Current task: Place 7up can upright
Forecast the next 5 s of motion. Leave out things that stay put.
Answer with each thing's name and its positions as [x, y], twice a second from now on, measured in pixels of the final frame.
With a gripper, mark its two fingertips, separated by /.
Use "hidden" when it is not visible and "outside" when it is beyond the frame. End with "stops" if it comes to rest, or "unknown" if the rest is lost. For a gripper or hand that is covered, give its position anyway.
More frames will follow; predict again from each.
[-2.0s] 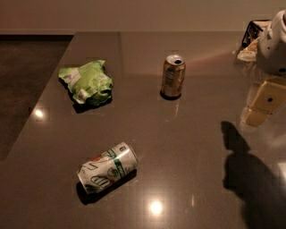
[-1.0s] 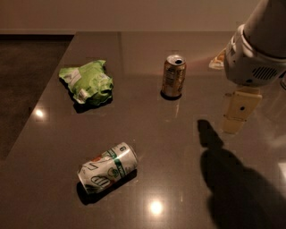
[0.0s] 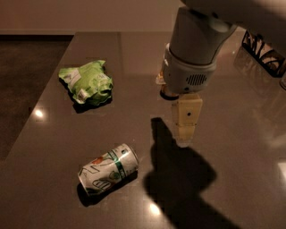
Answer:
white and green 7up can: [109, 170] [108, 169] [108, 169] [107, 168] [108, 169] [107, 168] [107, 168] [109, 168] [110, 164] [113, 155] [118, 137]
robot gripper with yellow fingers: [183, 144]/[158, 81] [178, 147]/[152, 84] [166, 161]/[139, 95] [152, 180]/[124, 114] [138, 197]/[109, 129] [127, 206]/[98, 138] [119, 217]/[91, 148] [113, 209]/[93, 152] [108, 195]/[94, 153] [106, 180]/[96, 146] [109, 160]/[98, 126]

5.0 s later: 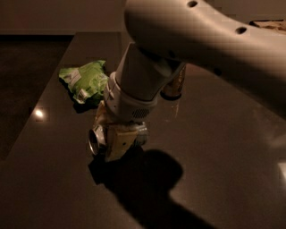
white and green 7up can: [118, 137] [115, 126] [106, 120] [98, 117] [93, 114] [93, 114] [93, 114] [94, 114] [95, 115] [98, 119] [98, 118]
robot gripper with yellow fingers: [109, 160]/[98, 126] [102, 147]/[93, 115] [92, 138]/[85, 107] [81, 133]/[78, 101] [75, 129]/[76, 97] [74, 128]/[76, 96] [75, 125]/[78, 95] [76, 124]/[80, 95] [78, 124]/[82, 95] [81, 125]/[85, 99] [84, 135]/[92, 91]

